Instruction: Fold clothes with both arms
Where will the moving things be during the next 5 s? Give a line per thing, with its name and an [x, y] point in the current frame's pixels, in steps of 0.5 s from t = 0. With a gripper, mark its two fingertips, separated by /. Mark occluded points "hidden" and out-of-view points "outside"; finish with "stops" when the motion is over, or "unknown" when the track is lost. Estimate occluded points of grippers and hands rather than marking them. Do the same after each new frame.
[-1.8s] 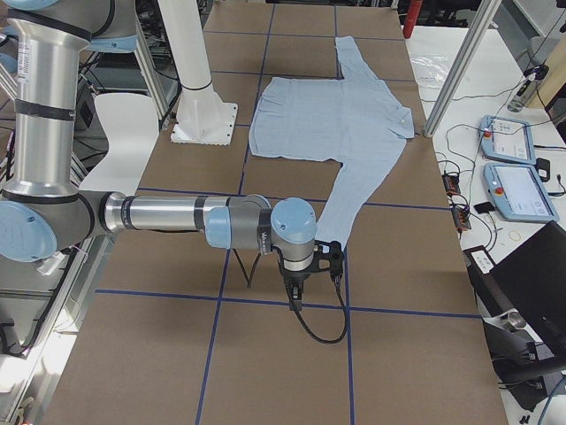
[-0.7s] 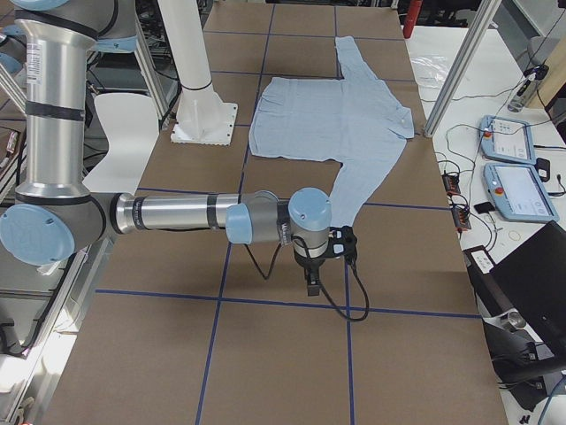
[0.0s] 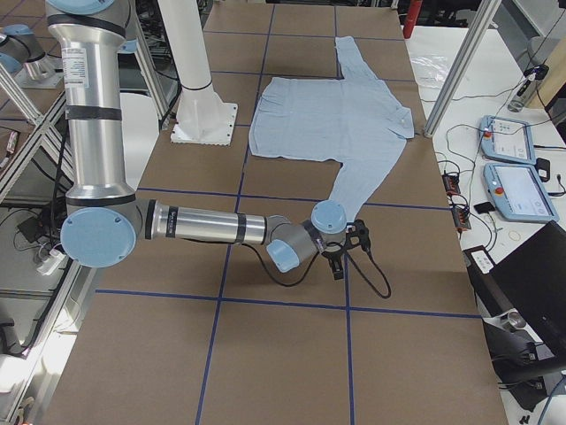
light blue long-sleeved shirt: [336, 130] [336, 130] [336, 130] [336, 130] [337, 129] [336, 126] [335, 122] [334, 118] stops
robot's right gripper: [327, 247]/[335, 273] [330, 241]/[336, 264] [327, 243]/[332, 260] [327, 247]/[330, 255] [330, 247]/[330, 247] [341, 206]/[341, 206] [357, 128]/[357, 128] [354, 78]/[354, 78] [349, 73]/[349, 73] [346, 84]/[346, 84] [344, 66]/[346, 74]

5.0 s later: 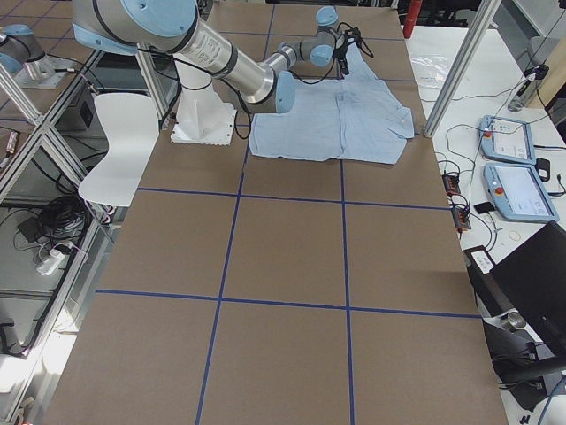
robot's left gripper: outside outside [341, 11]/[342, 19] [340, 22]/[342, 30] [338, 31]/[340, 38] [337, 34]/[339, 40] [337, 35]/[338, 40] [337, 35]/[338, 40] [337, 36]/[338, 41] stops
robot's right gripper: [345, 66]/[347, 74] [340, 60]/[343, 75] [342, 71]/[344, 85] [341, 91]/[347, 104] [339, 101]/[346, 115] [339, 102]/[345, 116] [339, 102]/[345, 116] [338, 103]/[345, 117] stops

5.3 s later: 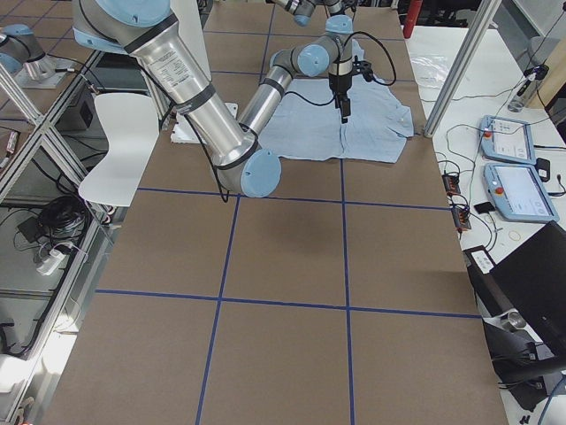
robot's left gripper: [345, 40]/[345, 40] [360, 37]/[360, 37] [371, 32]/[371, 32] [377, 39]/[378, 39] [366, 61]/[366, 61] [354, 97]/[355, 97] [338, 125]/[342, 126] [329, 112]/[338, 117] [318, 80]/[322, 87] [313, 67]/[315, 75] [313, 66]/[314, 74]
robot's right gripper: [338, 109]/[344, 123] [331, 118]/[338, 132] [330, 128]/[338, 142] [331, 141]/[339, 157] [332, 145]/[340, 161] [332, 146]/[340, 162] [333, 145]/[340, 161] [331, 144]/[338, 160] [306, 135]/[309, 152] [273, 130]/[273, 146] [260, 144]/[260, 159]

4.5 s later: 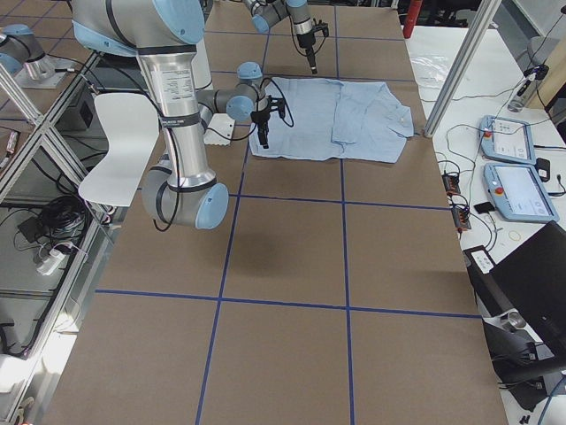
robot's left gripper: [313, 67]/[315, 75] [313, 66]/[314, 74] [313, 67]/[314, 75] [313, 67]/[314, 75] [313, 67]/[314, 75] [310, 65]/[311, 73] [297, 61]/[299, 68] [283, 69]/[285, 77] [279, 76]/[281, 83] stops
robot's right gripper: [271, 131]/[270, 146] [260, 144]/[260, 159] [259, 149]/[259, 161] [259, 152]/[259, 159] [258, 156]/[258, 156] [259, 151]/[259, 151] stops

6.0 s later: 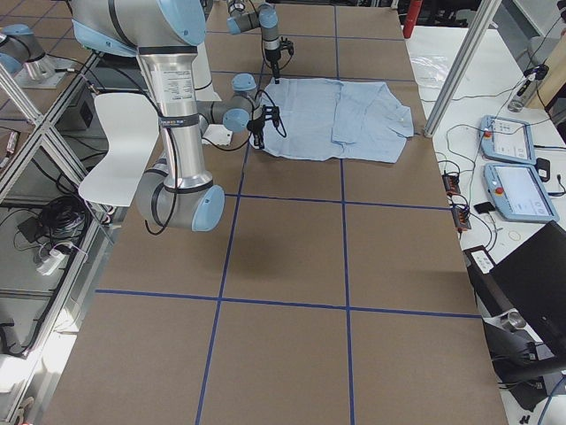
light blue long-sleeved shirt: [331, 120] [332, 119] [334, 119] [336, 119] [340, 119] [345, 119] [351, 119] [357, 119] [364, 119] stops
robot's left gripper: [275, 79]/[277, 84] [276, 81]/[276, 82] [275, 78]/[275, 78] [275, 74]/[275, 74] [283, 69]/[283, 69] [289, 65]/[289, 65] [311, 60]/[311, 60] [340, 55]/[340, 55] [362, 59]/[362, 60] [370, 66]/[370, 66] [372, 70]/[372, 70]
robot's right gripper: [262, 148]/[262, 148] [263, 148]/[263, 148] [266, 146]/[266, 146] [274, 145]/[274, 145] [276, 142]/[276, 142] [284, 138]/[284, 139] [304, 130]/[304, 130] [329, 132]/[329, 132] [361, 134]/[360, 134] [380, 135]/[380, 135] [386, 141]/[386, 141]

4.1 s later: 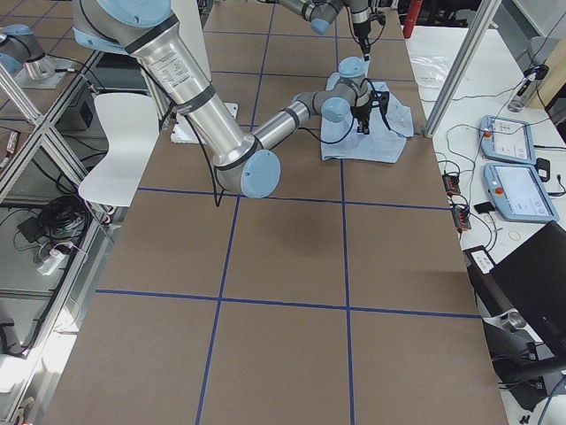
robot's left gripper: [366, 61]/[366, 61] [370, 67]/[370, 67] [373, 70]/[373, 70] [374, 70]/[375, 71] [371, 65]/[376, 72] [369, 61]/[374, 67] [366, 58]/[371, 65] stops
robot's right gripper: [367, 133]/[367, 134] [382, 136]/[382, 137] [386, 142]/[386, 142] [385, 140]/[385, 142] [381, 137]/[381, 151] [353, 139]/[354, 156] [339, 142]/[340, 159] [331, 145]/[332, 161] [329, 151]/[330, 162] [328, 153]/[328, 161] [326, 151]/[326, 151]

